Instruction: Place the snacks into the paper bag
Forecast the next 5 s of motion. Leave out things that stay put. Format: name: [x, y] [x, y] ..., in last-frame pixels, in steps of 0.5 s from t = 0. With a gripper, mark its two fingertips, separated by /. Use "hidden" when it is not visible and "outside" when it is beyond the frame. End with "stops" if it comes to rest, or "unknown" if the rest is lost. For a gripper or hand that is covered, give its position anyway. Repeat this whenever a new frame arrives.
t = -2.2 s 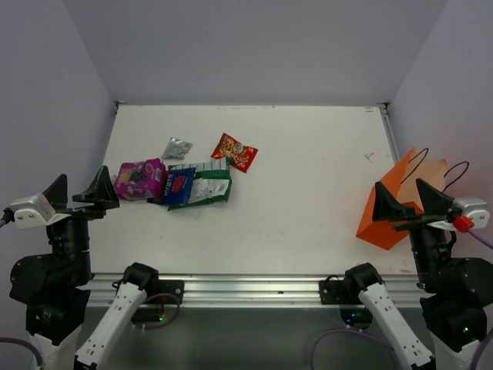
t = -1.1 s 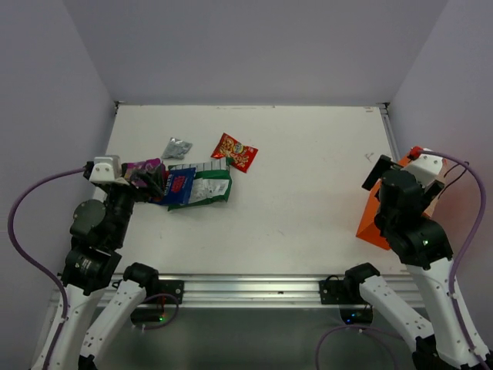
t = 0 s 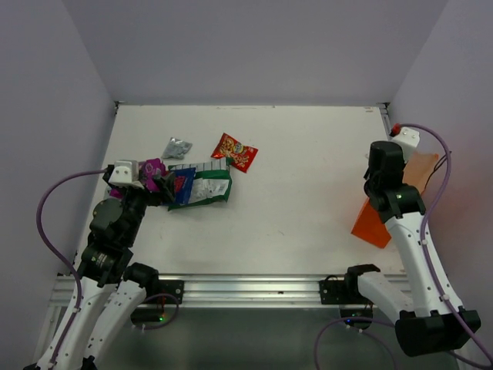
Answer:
orange paper bag: [394, 197] [348, 187] [304, 177] [301, 176] [301, 176] [301, 176] [301, 175] [302, 174] [304, 171] [309, 166] [319, 167]
robot's left gripper: [142, 170]/[173, 172] [142, 170]/[173, 172] [143, 170]/[173, 172] [142, 170]/[173, 172] [142, 170]/[173, 171] [142, 170]/[173, 171] [142, 170]/[173, 171] [142, 170]/[173, 171] [145, 170]/[175, 171] [160, 161]/[189, 160] [203, 166]/[230, 174]
robot's right gripper: [382, 168]/[383, 169] [332, 158]/[332, 158] [294, 161]/[295, 161] [277, 162]/[297, 154] [299, 160]/[323, 150] [325, 152]/[347, 149] [319, 151]/[333, 148] [319, 150]/[324, 149] [325, 148]/[325, 148] [328, 145]/[328, 145] [339, 147]/[339, 147]

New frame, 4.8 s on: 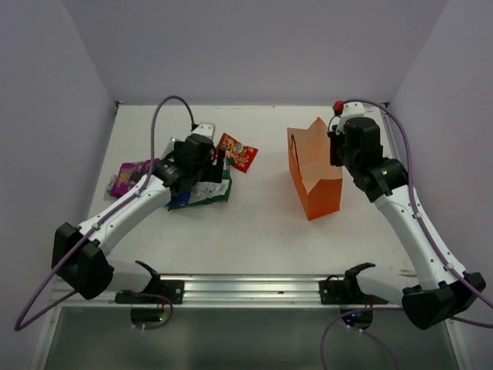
green chip bag: [200, 184] [200, 184] [200, 184] [203, 181] [214, 174] [229, 136] [246, 115] [261, 103] [276, 113] [279, 133] [278, 145]
blue Burts chip bag: [171, 187] [171, 187] [171, 187] [169, 186] [178, 193] stops
robot's left gripper: [188, 167]/[216, 171] [220, 169]/[242, 181] [217, 171]/[232, 182] [220, 177]/[221, 178] [227, 153]/[227, 153] [223, 126]/[223, 126] [235, 107]/[235, 107] [245, 92]/[245, 92] [259, 102]/[259, 102] [268, 125]/[268, 125] [268, 137]/[268, 137]

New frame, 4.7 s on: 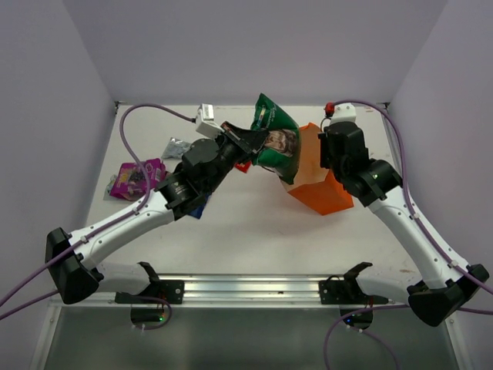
orange paper bag: [314, 171] [316, 173] [316, 174] [316, 174] [314, 175] [314, 176] [311, 176] [308, 175] [308, 175] [308, 176] [304, 178]
green chip bag: [276, 140] [280, 150] [280, 154] [280, 159] [278, 162] [283, 160] [290, 159] [299, 166] [309, 170] [308, 172] [303, 175]
robot's left gripper: [267, 132]/[267, 132] [269, 142]/[269, 142] [271, 148]/[271, 148] [273, 150]/[273, 149] [268, 152]/[268, 152] [279, 155]/[279, 154] [282, 154]/[283, 153] [278, 163]/[282, 160] [266, 151]/[287, 146] [193, 145]/[221, 138] [157, 167]/[183, 165]
robot's right gripper: [328, 148]/[328, 148] [326, 149]/[326, 149] [322, 150]/[322, 150] [321, 150]/[321, 150] [321, 149]/[321, 149] [318, 151]/[318, 151] [316, 151]/[316, 151] [315, 150]/[315, 150] [317, 152]/[317, 152] [317, 155]/[317, 155] [313, 157]/[313, 157]

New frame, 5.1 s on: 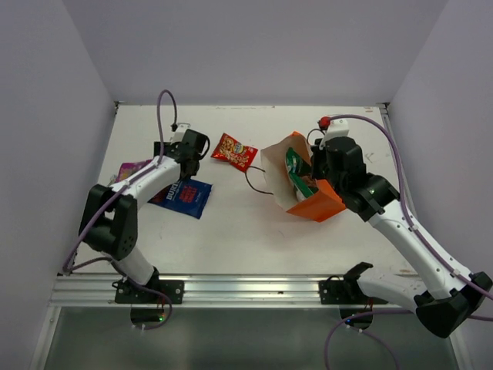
purple snack bag: [139, 180] [139, 180] [139, 180] [139, 180] [150, 170] [181, 131] [215, 110] [242, 100] [275, 137] [262, 154] [258, 157]
robot's left gripper: [155, 168]/[180, 169] [155, 166]/[176, 173] [153, 167]/[171, 175] [155, 171]/[166, 176] [160, 168]/[160, 168] [177, 119]/[177, 119] [202, 101]/[202, 101] [228, 92]/[228, 92] [262, 128]/[262, 128] [252, 144]/[252, 144] [247, 148]/[247, 148]
robot's right gripper: [313, 158]/[313, 158] [307, 161]/[307, 161] [308, 161]/[308, 161] [308, 161]/[308, 161] [308, 161]/[308, 161] [310, 158]/[310, 158] [318, 149]/[318, 149] [318, 148]/[318, 148] [319, 149]/[319, 149] [317, 148]/[317, 148] [310, 151]/[310, 151]

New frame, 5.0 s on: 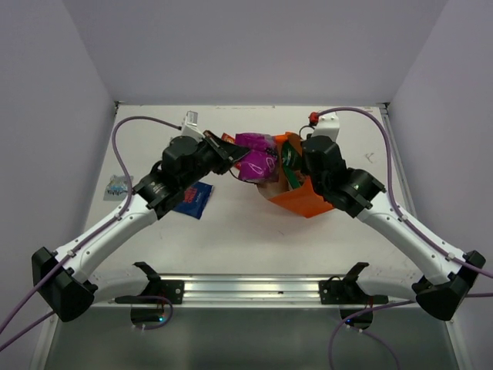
orange paper bag: [296, 176] [287, 177] [285, 175] [288, 177] [285, 178] [282, 181] [280, 183] [280, 183] [282, 184] [282, 183] [278, 178]
green chip bag: [300, 170] [294, 172] [292, 171] [295, 172] [293, 173] stops
purple snack bag: [257, 157] [258, 155] [255, 148] [257, 162] [263, 172] [264, 177] [265, 180] [265, 181] [265, 181] [269, 180] [268, 169]
robot's left gripper: [248, 149]/[248, 149] [247, 146]/[247, 146] [244, 143]/[244, 143] [246, 153]/[246, 153] [255, 163]/[255, 163] [258, 163]/[266, 156] [229, 132]/[253, 124] [219, 181]/[243, 179] [223, 188]/[241, 186] [240, 183]/[240, 183] [255, 150]/[255, 150]
robot's right gripper: [309, 151]/[310, 151] [303, 150]/[303, 150] [305, 147]/[305, 147] [305, 150]/[305, 150] [304, 153]/[304, 153] [303, 154]/[303, 154] [301, 155]/[302, 155] [300, 155]/[300, 155] [299, 157]/[299, 157] [299, 157]/[299, 157] [305, 163]/[305, 163]

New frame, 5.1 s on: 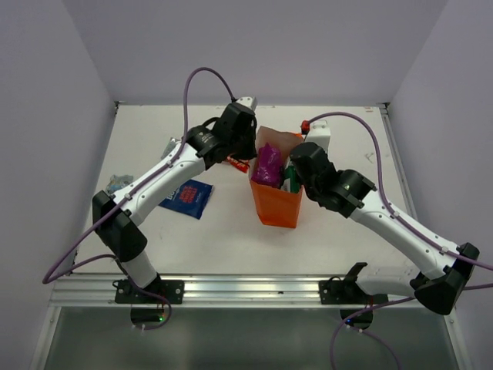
robot's left gripper: [255, 152]/[255, 152] [243, 147]/[252, 148] [239, 145]/[250, 144] [240, 140]/[251, 135] [246, 135]/[261, 125] [234, 118]/[262, 112] [171, 148]/[200, 144] [182, 186]/[208, 188] [189, 193]/[211, 202] [194, 192]/[209, 198] [205, 195]/[207, 195]
robot's right gripper: [304, 163]/[304, 163] [295, 163]/[295, 163] [292, 162]/[292, 162] [292, 162]/[292, 162] [289, 163]/[289, 163] [293, 161]/[293, 161] [313, 163]/[313, 163] [308, 163]/[308, 163] [309, 164]/[310, 164] stops

